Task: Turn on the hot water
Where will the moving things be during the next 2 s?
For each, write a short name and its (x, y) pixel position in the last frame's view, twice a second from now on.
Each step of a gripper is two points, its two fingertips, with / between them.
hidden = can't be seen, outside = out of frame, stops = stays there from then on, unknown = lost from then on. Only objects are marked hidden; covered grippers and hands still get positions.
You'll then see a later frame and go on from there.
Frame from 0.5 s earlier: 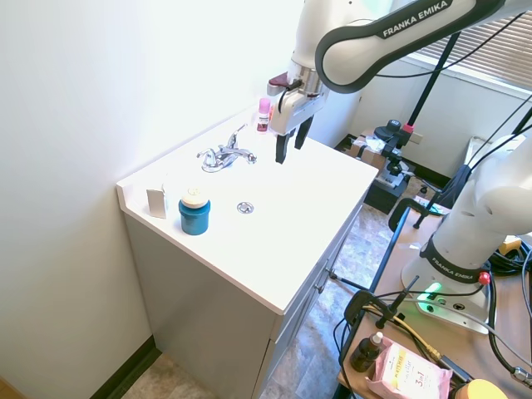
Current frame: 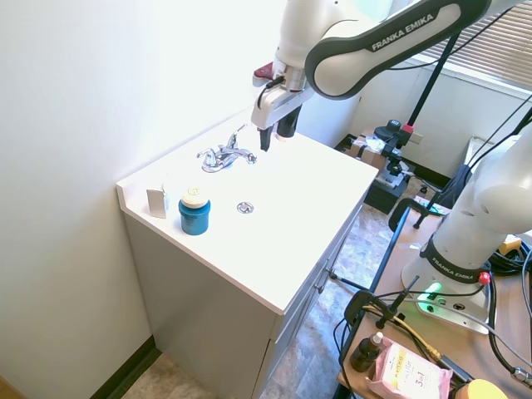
robot gripper: (264, 150)/(288, 132) (221, 133)/(246, 116) (203, 143)/(228, 125) (199, 150)/(223, 132) (197, 155)/(220, 136)

